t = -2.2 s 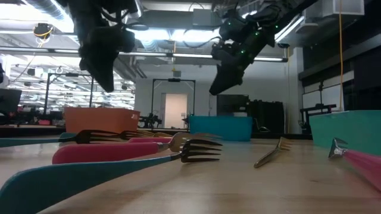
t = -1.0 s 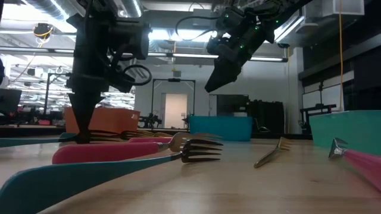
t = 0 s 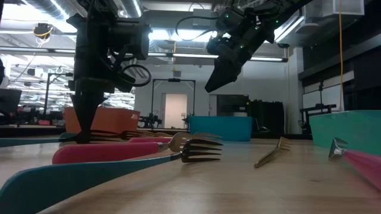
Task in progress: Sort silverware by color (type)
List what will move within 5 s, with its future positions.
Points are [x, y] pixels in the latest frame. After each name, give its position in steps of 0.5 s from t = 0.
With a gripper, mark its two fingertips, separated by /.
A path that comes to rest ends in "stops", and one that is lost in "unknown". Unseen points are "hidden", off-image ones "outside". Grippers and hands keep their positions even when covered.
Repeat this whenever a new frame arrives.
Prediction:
blue-handled fork: [99, 137] [99, 137] [99, 137] [100, 137] [101, 137] [119, 126] [150, 108] [180, 90] stops
robot's left gripper: [86, 131]/[87, 132] [90, 131]/[91, 132] [88, 130]/[91, 132] [85, 138]/[88, 141] [86, 143]/[87, 143] [114, 130]/[114, 130] [157, 106]/[157, 106] [176, 96]/[176, 96] [180, 93]/[180, 93] [179, 94]/[179, 94] [178, 95]/[178, 95]
robot's right gripper: [206, 89]/[208, 91] [206, 88]/[208, 91] [206, 89]/[208, 91] [206, 89]/[208, 91] [206, 89]/[208, 91] [202, 84]/[202, 86] [191, 70]/[189, 71] [188, 67]/[186, 67] [198, 81]/[196, 80] [199, 93]/[197, 91] [198, 92]/[198, 92]

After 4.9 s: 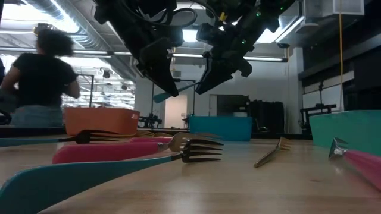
blue-handled fork: [180, 90] [189, 87] [197, 83] [203, 87] [208, 102] [210, 111] [210, 111] [210, 109] [215, 111] [216, 113] [217, 114]
blue plastic bin: [220, 128] [220, 128] [220, 128] [220, 128] [220, 128] [221, 128] [223, 128] [224, 128] [228, 128] stops
robot's left gripper: [178, 95]/[178, 95] [178, 95]/[178, 94] [173, 88]/[174, 88] [159, 80]/[160, 81] stops
robot's right gripper: [198, 92]/[198, 92] [197, 91]/[197, 91] [207, 94]/[207, 93] [222, 86]/[222, 85] [219, 106]/[219, 106] [223, 114]/[223, 114] [220, 113]/[220, 113] [218, 112]/[218, 112] [222, 115]/[223, 115] stops

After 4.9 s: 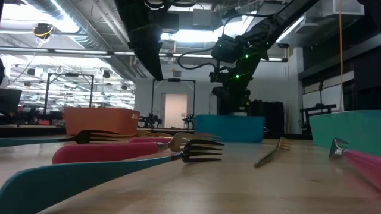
blue-handled fork: [217, 114] [217, 113] [217, 94] [214, 102] [214, 105] [215, 115] [217, 130] stops
robot's left gripper: [160, 80]/[161, 81] [160, 80]/[161, 81] [160, 80]/[161, 81] [160, 80]/[161, 81] [160, 80]/[161, 81] [160, 80]/[161, 81] [160, 80]/[161, 81] [159, 81]/[160, 81] [129, 108]/[132, 110] [112, 131]/[116, 134] [105, 138]/[109, 141]
robot's right gripper: [221, 116]/[223, 115] [222, 115]/[222, 115] [226, 91]/[226, 91] [226, 101]/[226, 101] [225, 103]/[225, 103] [225, 103]/[226, 103] [224, 103]/[227, 104] [227, 96]/[230, 96] [227, 92]/[230, 92] stops

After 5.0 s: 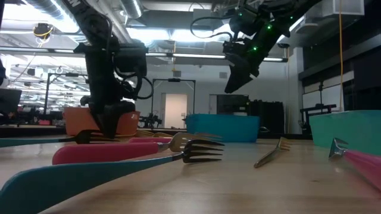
gold fork: [123, 136] [123, 136] [123, 136] [130, 130] [137, 102] [122, 83] [105, 85] [100, 96] [91, 103] hidden hidden
robot's left gripper: [106, 138]/[109, 141] [106, 139]/[110, 141] [107, 141]/[108, 141] [113, 136]/[113, 136] [128, 98]/[128, 98] [108, 73]/[108, 73] [94, 78]/[94, 78] [92, 91]/[92, 91] [81, 102]/[80, 103] [85, 104]/[83, 104] [85, 103]/[83, 104]

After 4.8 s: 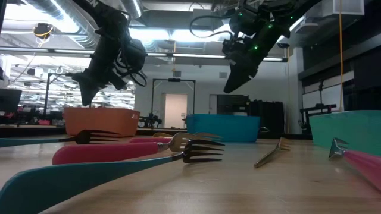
pink-handled fork: [359, 161] [359, 161] [359, 161] [359, 161] [359, 161] [359, 161] [359, 161] [357, 159] [345, 147] [334, 135] [329, 117]
robot's left gripper: [85, 104]/[84, 104] [86, 100]/[84, 101] [107, 86]/[107, 86] [141, 66]/[141, 66] [161, 30]/[161, 28] [159, 24]/[158, 21] stops
robot's right gripper: [225, 91]/[227, 92] [221, 84]/[220, 85] [227, 73]/[220, 74] [300, 52]/[278, 59] [363, 64]/[327, 71] [363, 94]/[329, 97] [355, 135]/[323, 132] [356, 172]/[323, 164] [356, 175]/[324, 167] [343, 171]/[341, 170] [338, 104]/[338, 104]

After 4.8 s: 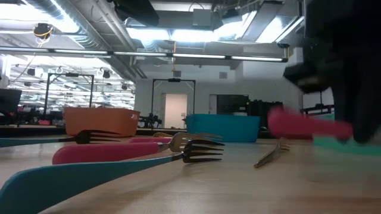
pink-handled fork: [327, 128] [331, 100] [334, 72] [339, 100] [339, 115] [341, 118] [342, 119] stops
robot's left gripper: [159, 25]/[158, 22] [159, 25]/[158, 22] [158, 25]/[158, 22] [158, 25]/[158, 22] [158, 25]/[158, 22] [158, 25]/[158, 22] [158, 25]/[158, 22] [158, 25]/[159, 21] [158, 25]/[159, 21] [159, 26]/[160, 22] [171, 61]/[173, 58]
robot's right gripper: [348, 142]/[346, 142] [323, 63]/[323, 63] [329, 63]/[329, 63] [339, 106]/[339, 106] [341, 123]/[341, 123] [344, 125]/[345, 125] [344, 126]/[347, 125] [344, 126]/[347, 125] [360, 128]/[362, 128] [348, 89]/[349, 90] [319, 62]/[319, 65]

